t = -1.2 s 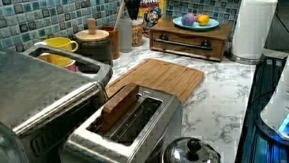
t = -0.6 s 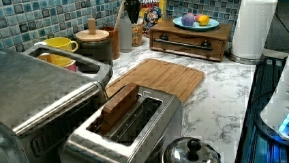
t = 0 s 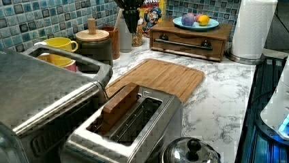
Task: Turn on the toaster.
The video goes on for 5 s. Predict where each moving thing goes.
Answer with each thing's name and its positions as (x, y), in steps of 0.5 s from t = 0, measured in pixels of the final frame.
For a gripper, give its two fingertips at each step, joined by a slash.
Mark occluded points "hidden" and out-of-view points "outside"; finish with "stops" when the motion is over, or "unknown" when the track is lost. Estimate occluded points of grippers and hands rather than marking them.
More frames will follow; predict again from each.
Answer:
brown toy bread slice: (120, 108) (120, 108) (120, 108) (120, 108) (120, 108) (120, 108) (120, 108) (119, 111) (118, 115) (117, 119) (116, 121)
black robot gripper: (132, 33)/(134, 32) (138, 47)/(140, 46) (150, 61)/(152, 60) (157, 72)/(158, 70) (166, 82)/(168, 81) (163, 80)/(164, 79) (162, 81)/(163, 79) (164, 91)/(165, 90) (163, 100)/(165, 99) (159, 106)/(160, 104) (157, 108)/(158, 107)

